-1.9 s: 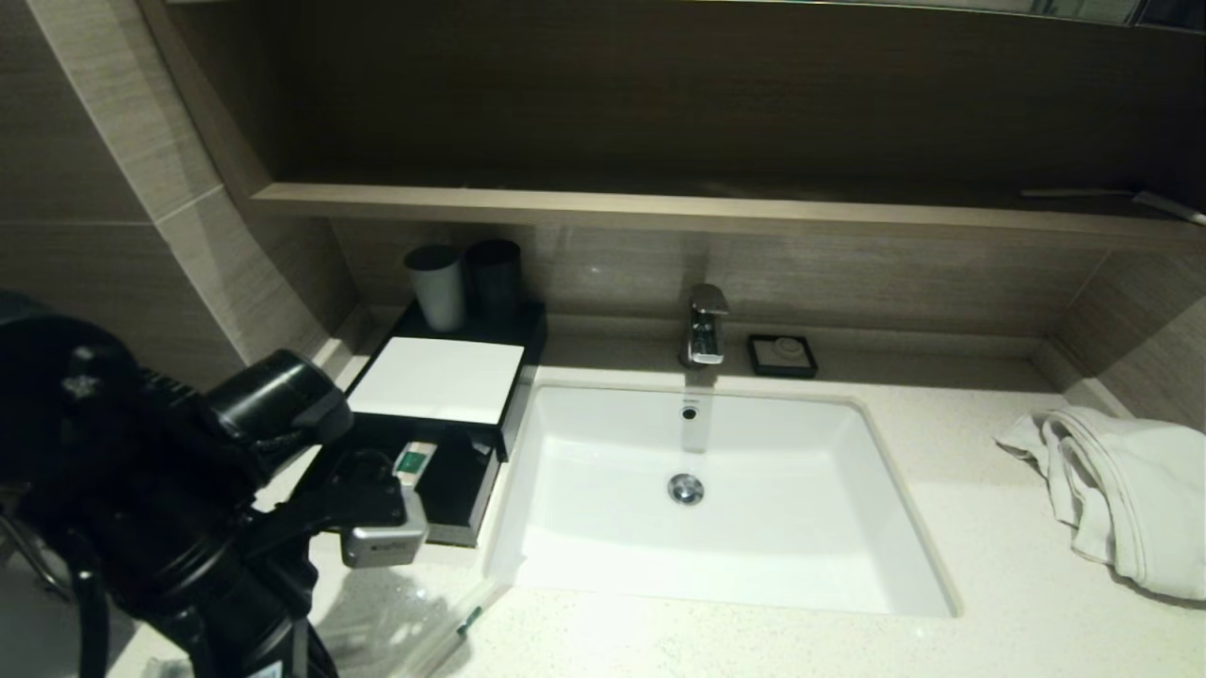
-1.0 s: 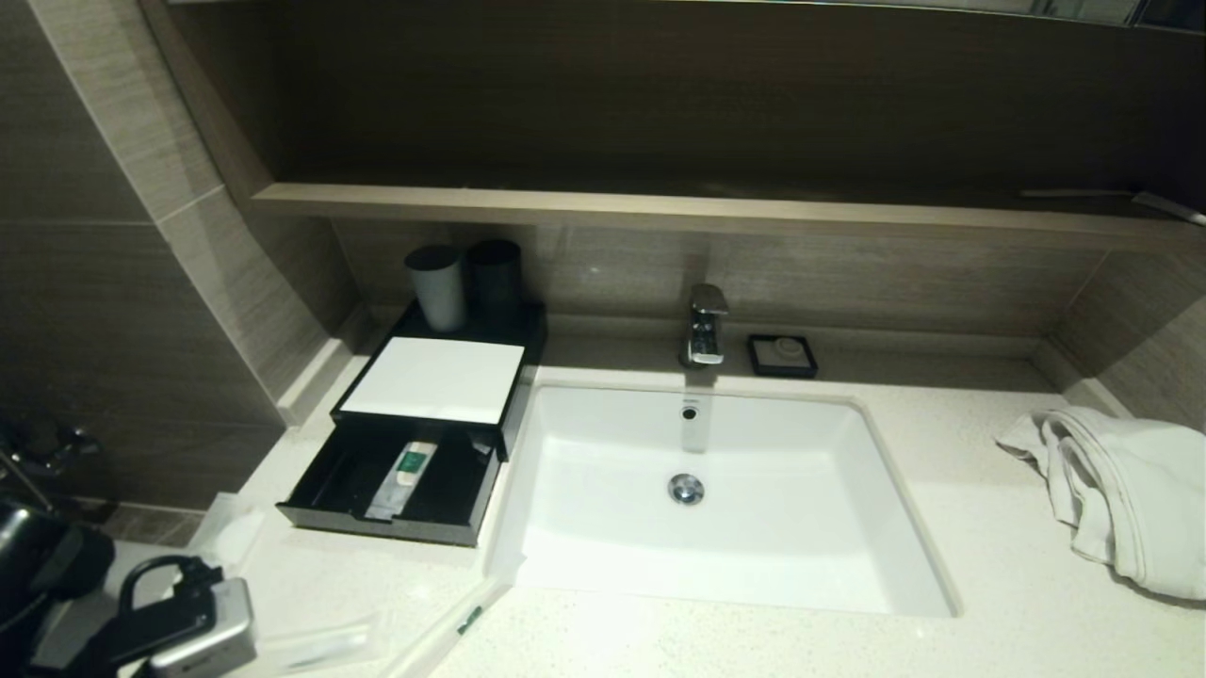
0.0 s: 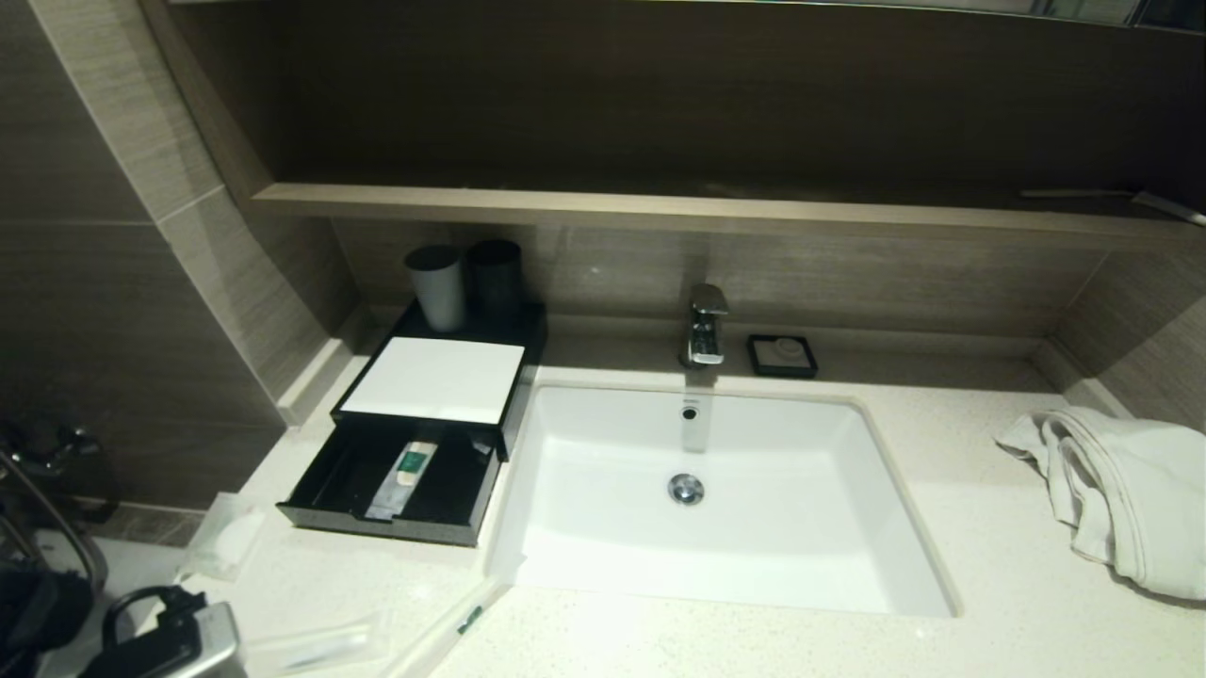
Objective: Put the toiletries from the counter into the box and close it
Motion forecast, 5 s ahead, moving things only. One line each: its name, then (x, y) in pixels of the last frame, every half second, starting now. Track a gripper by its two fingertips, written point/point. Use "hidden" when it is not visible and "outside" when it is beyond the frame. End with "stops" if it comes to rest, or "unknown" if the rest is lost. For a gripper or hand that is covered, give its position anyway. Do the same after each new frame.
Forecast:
robot's left gripper: outside outside outside outside (162, 667)/(164, 668) (141, 659)/(143, 661) (155, 655)/(156, 658) (152, 629)/outside (166, 610)/outside (190, 609)/outside (191, 607)/outside

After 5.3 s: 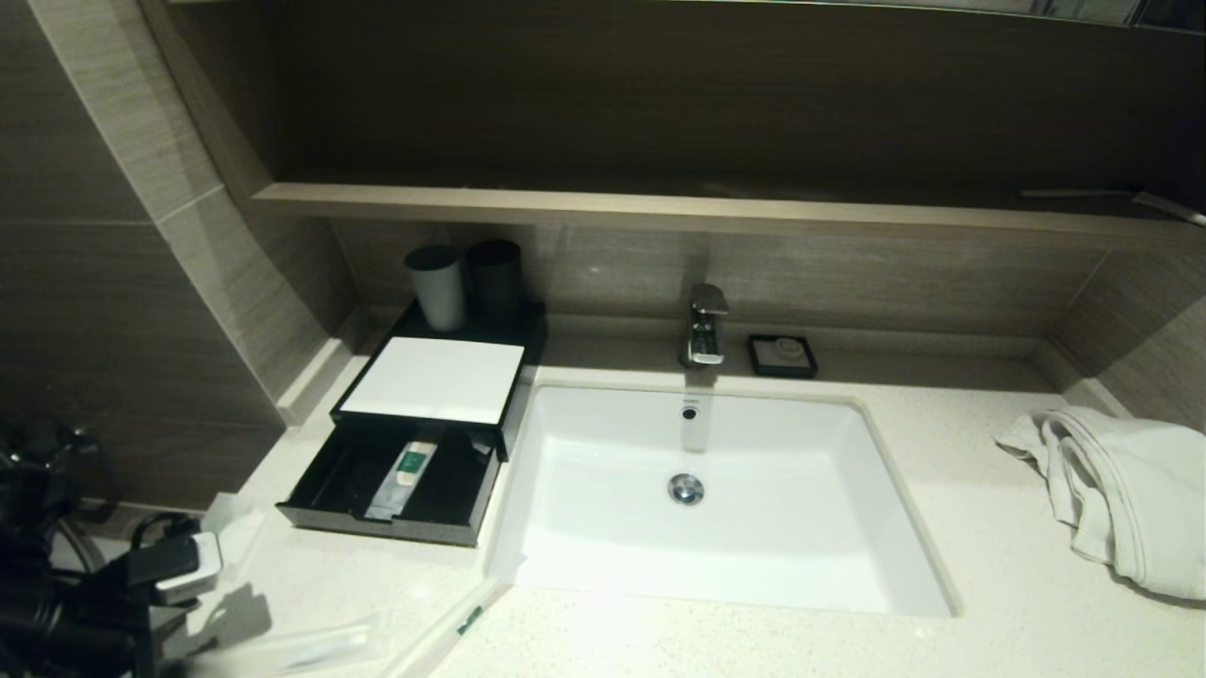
long translucent toiletry packet: (268, 652) (266, 652) (275, 620) (258, 633) (288, 661) (282, 639) (255, 596) (234, 577) (205, 555) (193, 542) (210, 540)
robot's left gripper: (191, 610)/outside (193, 646)/outside (184, 673)/(184, 676) outside outside outside outside outside (87, 674)/(89, 674) (81, 653)/(84, 653) (125, 635)/(128, 636)

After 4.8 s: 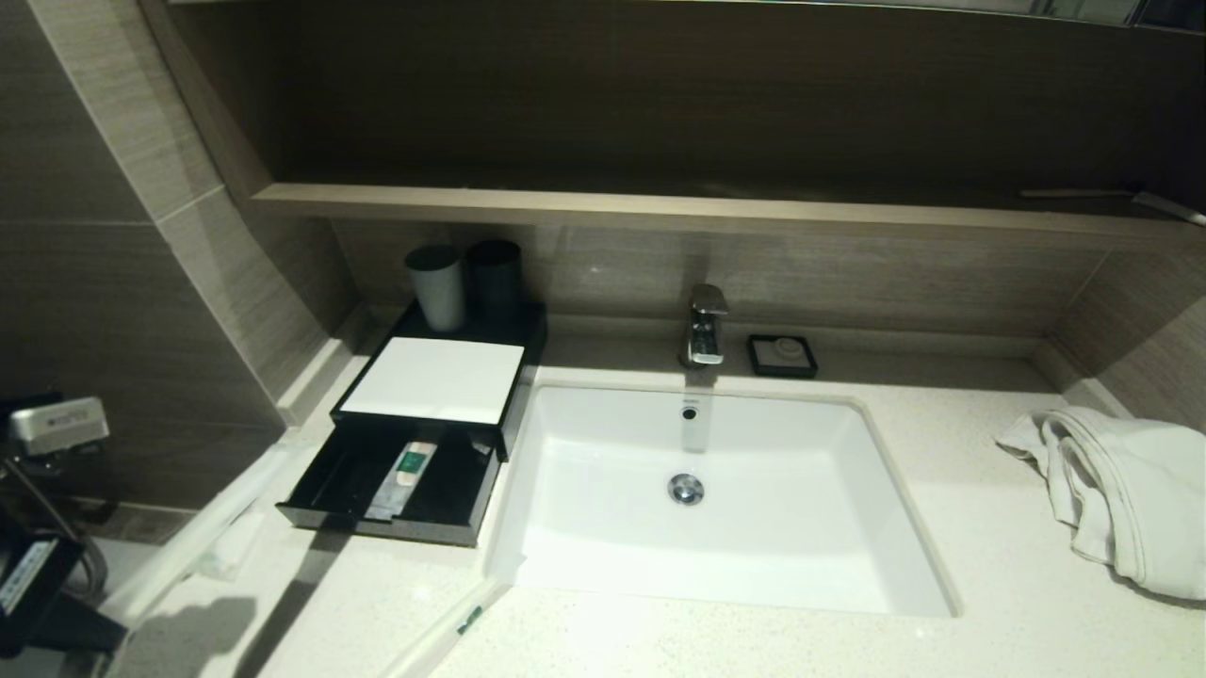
long translucent toiletry packet: (198, 541) (228, 539) (246, 534) (265, 527) (288, 523) (311, 509) (328, 496) (343, 485) (358, 475) (364, 468) (369, 461)
robot's left gripper: (104, 644)/(107, 644) (150, 631)/(154, 631) (179, 610)/(182, 611) (200, 602)/(204, 603) (230, 587)/(233, 588) (263, 556)/(266, 557) (294, 530)/(297, 530) (316, 514)/(319, 514) (333, 500)/(335, 500) (344, 485)/(346, 485) (353, 475)/(355, 476)

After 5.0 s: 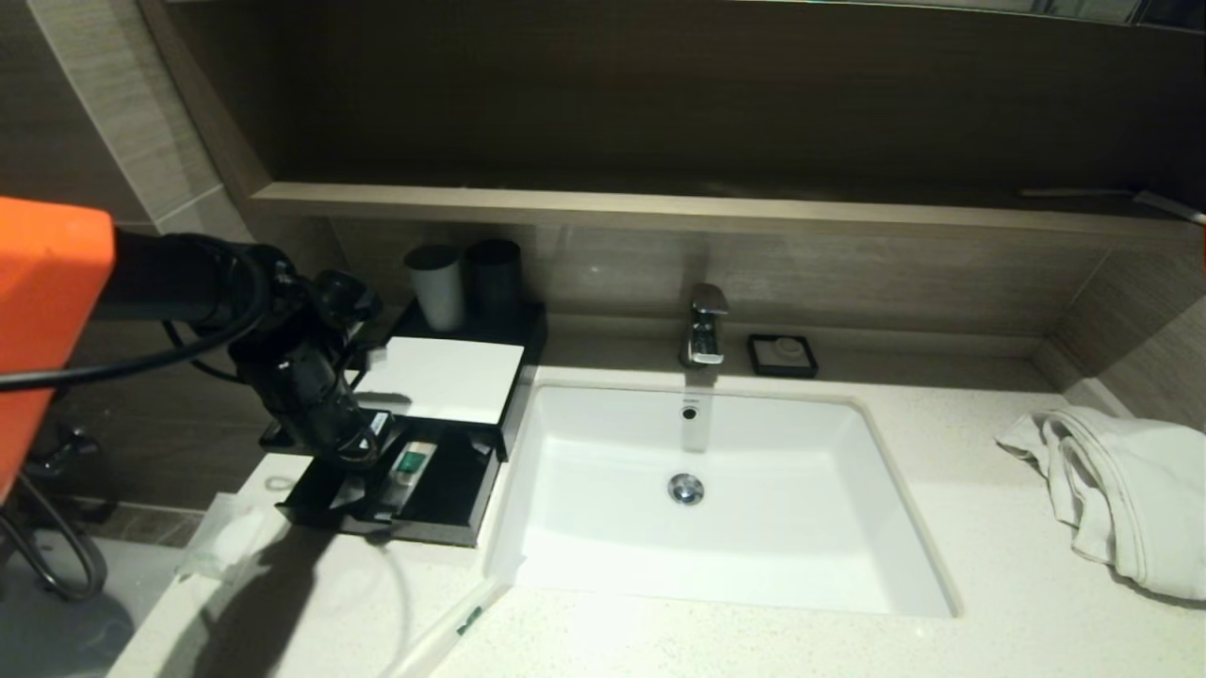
robot's left gripper: (353, 475)/(355, 476) (360, 471)/(363, 471) (360, 468)/(368, 469) (329, 460)/(386, 467) (287, 445)/(371, 454) (243, 454)/(309, 458) (204, 495)/(207, 495) (179, 519)/(182, 518) (162, 529)/(165, 529) (184, 542)/(187, 542) (198, 552)/(201, 551)

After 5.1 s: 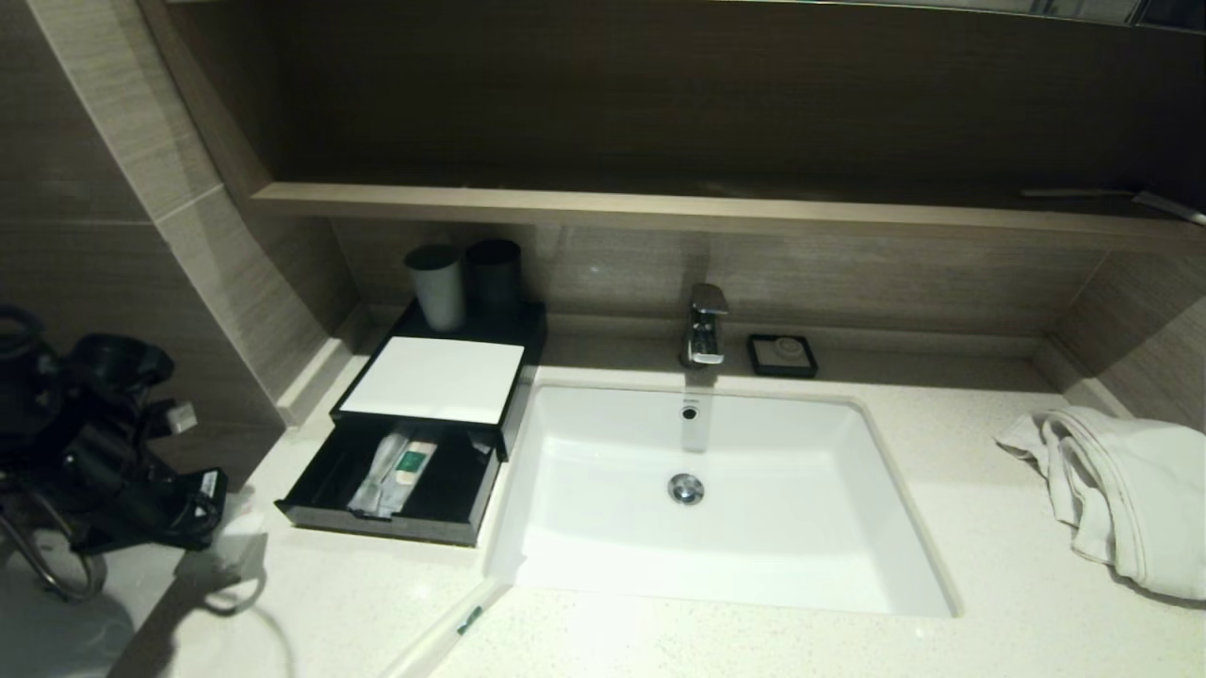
small white toiletry sachet: (224, 537) (224, 537) (224, 537) (224, 537) (224, 537) (224, 537) (224, 537) (225, 537) (227, 537) (230, 534) (232, 497)
robot's left gripper: (202, 548)/(204, 548) (211, 542)/(214, 541) (187, 547)/(236, 535) (163, 554)/(251, 533) (157, 562)/(257, 537) (158, 568)/(262, 542) (161, 571)/(266, 544) (167, 568)/(267, 542) (213, 557)/(224, 554) (214, 550)/(217, 549) (209, 533)/(212, 532)

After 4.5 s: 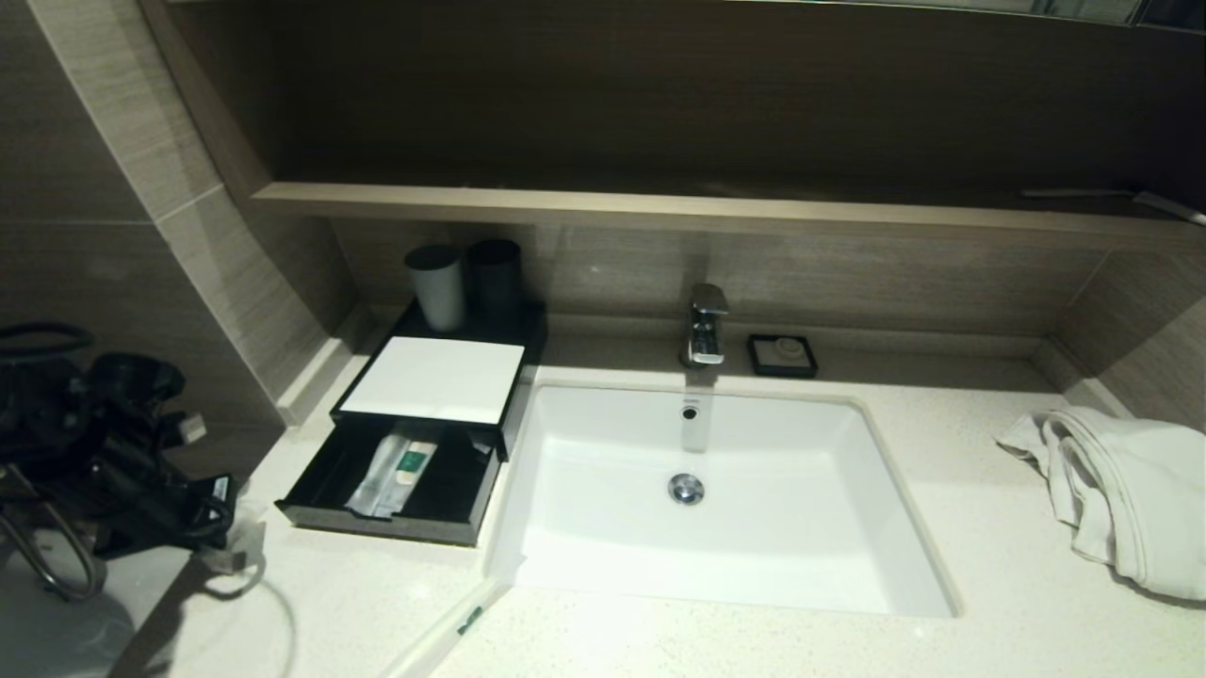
small white toiletry sachet: (230, 537) (232, 499) (244, 463) (318, 432) (369, 446) (385, 459) (400, 472) (416, 481) (430, 475) (442, 471) (448, 469)
robot's left gripper: (214, 551)/(217, 550) (210, 535)/(213, 534) (234, 483)/(237, 483) (308, 453)/(310, 453) (353, 466)/(355, 466) (361, 485)/(364, 485) (370, 500)/(372, 501) (399, 501)/(402, 502) (413, 490)/(415, 491) (425, 494)/(427, 495) (428, 493)/(430, 494)

